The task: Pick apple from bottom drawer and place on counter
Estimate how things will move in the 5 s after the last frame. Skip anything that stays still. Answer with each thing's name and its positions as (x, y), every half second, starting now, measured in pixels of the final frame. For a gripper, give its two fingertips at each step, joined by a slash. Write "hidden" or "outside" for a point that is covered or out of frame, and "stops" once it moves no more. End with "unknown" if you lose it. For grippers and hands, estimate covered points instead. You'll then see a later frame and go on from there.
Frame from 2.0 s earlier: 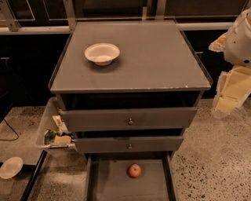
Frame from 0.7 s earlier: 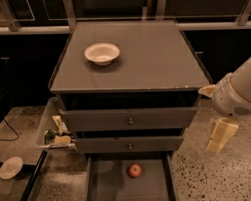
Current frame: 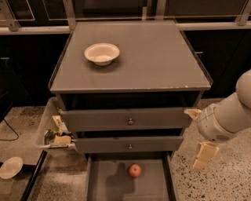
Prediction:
robot gripper: (185, 111)/(195, 170) (183, 115)/(192, 172) (177, 125)/(184, 178) (172, 135)/(177, 184) (166, 146)/(169, 191) (164, 149)/(168, 193) (164, 150)/(167, 193) (162, 151)/(165, 190) (159, 153)/(162, 190) (157, 155)/(159, 191) (155, 158)/(156, 192)

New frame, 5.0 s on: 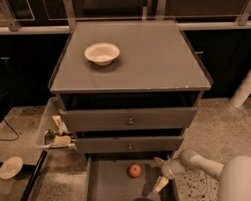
red apple: (135, 171) (135, 171) (135, 171) (135, 171) (135, 171) (135, 171) (135, 172) (134, 172) (135, 172) (138, 172) (143, 171)
robot gripper: (155, 158)/(156, 192) (150, 158)/(151, 190) (146, 156)/(147, 188) (141, 157)/(143, 189) (137, 157)/(139, 189) (134, 159)/(135, 186) (132, 164)/(133, 180) (132, 164)/(132, 180) (132, 164)/(133, 180) (135, 164)/(135, 180) (140, 163)/(140, 180)

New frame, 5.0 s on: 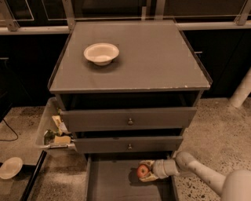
red apple: (143, 171) (147, 169) (150, 164) (152, 159) (152, 159) (154, 154) (156, 146) (164, 129) (171, 111) (169, 111) (163, 99)
robot gripper: (140, 163)/(140, 180) (144, 160)/(144, 178) (146, 155)/(147, 174) (148, 149)/(150, 169) (147, 148)/(149, 168) (149, 143)/(151, 165) (150, 134)/(154, 158) (158, 116)/(160, 141) (165, 99)/(166, 124) (163, 98)/(165, 124) (156, 86)/(159, 113)

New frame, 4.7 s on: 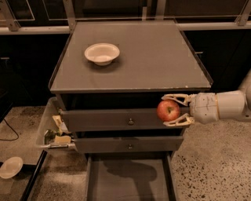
red apple: (168, 111) (160, 93) (155, 79) (152, 67) (149, 55) (149, 56) (150, 57) (151, 59) (151, 58) (151, 60) (151, 63)
robot gripper: (162, 98)/(164, 124) (153, 79)/(156, 107) (148, 65)/(151, 92) (147, 53)/(146, 79) (146, 41)/(142, 65) (146, 43)/(141, 64) (147, 44)/(142, 64) (149, 47)/(143, 66) (149, 47)/(143, 65) (152, 45)/(144, 70) (158, 40)/(146, 82)

